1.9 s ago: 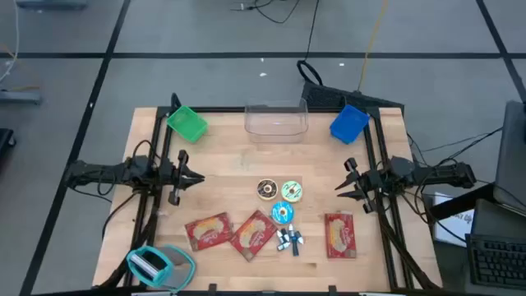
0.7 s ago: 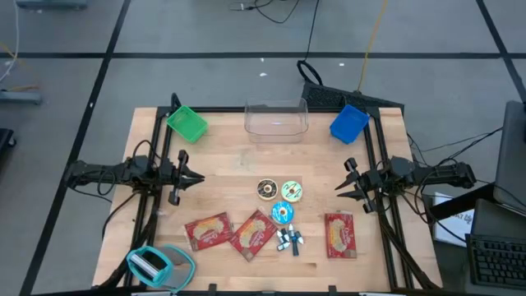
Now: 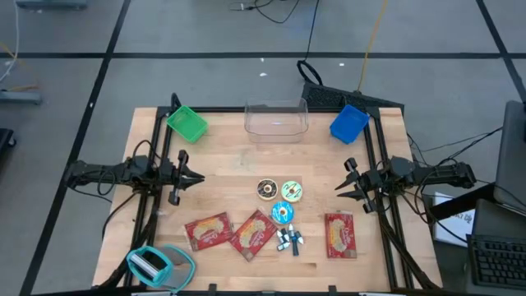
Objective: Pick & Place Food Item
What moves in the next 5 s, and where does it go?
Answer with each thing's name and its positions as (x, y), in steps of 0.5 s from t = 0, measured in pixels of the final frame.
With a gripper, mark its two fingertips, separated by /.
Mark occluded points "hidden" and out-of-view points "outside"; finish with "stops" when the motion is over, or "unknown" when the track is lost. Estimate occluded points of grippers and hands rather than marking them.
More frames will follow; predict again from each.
robot's right gripper: (336, 196)/(334, 192) (336, 196)/(334, 192) (336, 196)/(334, 192) (340, 194)/(338, 190) (356, 179)/(352, 175) (332, 218)/(324, 205) (335, 225)/(336, 212) (344, 221)/(347, 210) (342, 221)/(344, 213) (342, 219)/(343, 214) (339, 219)/(340, 219)

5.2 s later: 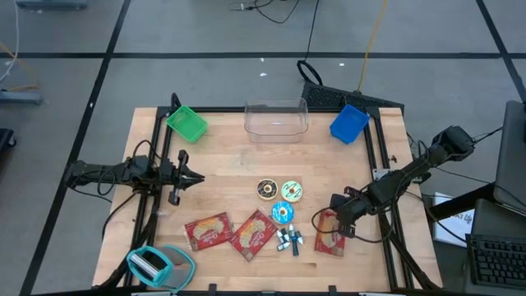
red snack packet: (331, 233) (315, 227) (307, 212) (301, 194) (295, 186) (289, 182) (284, 179) (279, 171) (274, 158) (270, 145) (274, 144)
robot's left gripper: (205, 179)/(205, 181) (205, 179)/(205, 181) (205, 179)/(205, 181) (205, 179)/(205, 181) (205, 179)/(205, 181) (205, 179)/(205, 181) (204, 177)/(204, 179) (198, 163)/(198, 165) (215, 153)/(217, 166) (237, 140)/(243, 153) (255, 146)/(258, 161)
robot's right gripper: (337, 220)/(337, 219) (325, 217)/(325, 217) (321, 202)/(321, 202) (318, 184)/(318, 184) (312, 183)/(312, 183) (311, 182)/(311, 182) (307, 177)/(307, 177) (294, 160)/(294, 160) (288, 148)/(288, 148) (288, 136)/(288, 136) (289, 132)/(289, 132)

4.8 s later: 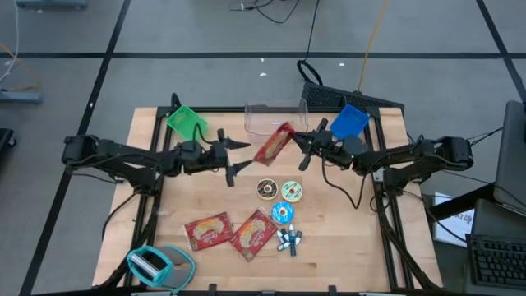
red snack packet: (275, 144) (273, 143) (272, 142) (274, 143) (274, 143) (272, 141) (270, 137) (272, 118) stops
robot's left gripper: (252, 145)/(256, 160) (250, 141)/(253, 156) (248, 141)/(251, 157) (256, 146)/(259, 160) (256, 143)/(262, 157) (258, 147)/(260, 152) (255, 141)/(256, 143) (259, 117)/(259, 117) (268, 116)/(269, 117) stops
robot's right gripper: (289, 132)/(289, 132) (289, 134)/(289, 134) (289, 134)/(289, 134) (289, 133)/(289, 133) (289, 132)/(289, 132) (289, 133)/(289, 133) (287, 141)/(288, 137) (293, 144)/(298, 133) stops

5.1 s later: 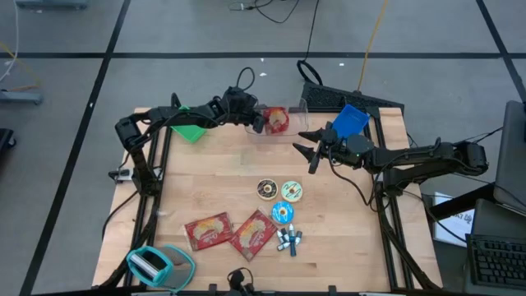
robot's left gripper: (264, 117)/(268, 121) (260, 105)/(265, 111) (251, 95)/(255, 103) (231, 114)/(234, 124) (234, 138)/(236, 147) (221, 130)/(223, 139) (214, 127)/(217, 137) (213, 134)/(216, 143) stops
robot's right gripper: (293, 143)/(298, 134) (293, 143)/(298, 134) (293, 143)/(298, 134) (293, 143)/(298, 134) (292, 156)/(294, 146) (292, 180)/(296, 170) (292, 188)/(296, 179) (292, 192)/(295, 184) stops

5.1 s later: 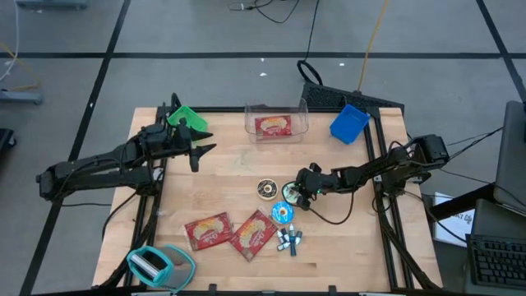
mint green donut: (292, 192) (284, 191) (284, 183) (286, 179) (294, 179) (302, 179) (315, 167) (328, 140) (344, 123) (349, 122) (348, 126)
robot's right gripper: (292, 188)/(293, 186) (285, 186)/(286, 184) (286, 178)/(286, 176) (287, 174)/(287, 172) (287, 174)/(287, 172) (297, 172)/(297, 171) (315, 169)/(315, 168) (333, 135)/(335, 135) (351, 121)/(352, 121) (353, 120)/(354, 120) (352, 126)/(353, 126)

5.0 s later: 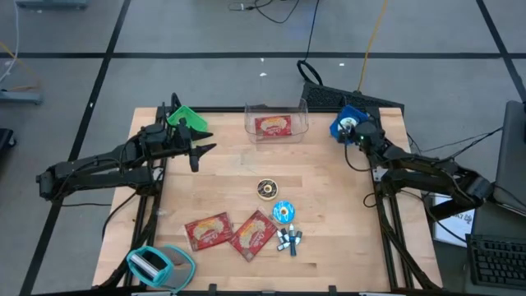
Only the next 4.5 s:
robot's right gripper: (352, 126)/(353, 126) (350, 126)/(355, 126) (346, 118)/(354, 119) (324, 125)/(328, 122) (310, 155)/(311, 148) (305, 184)/(305, 176) (282, 205)/(281, 195) (283, 202)/(286, 193) (281, 211)/(284, 202) (287, 211)/(289, 202)

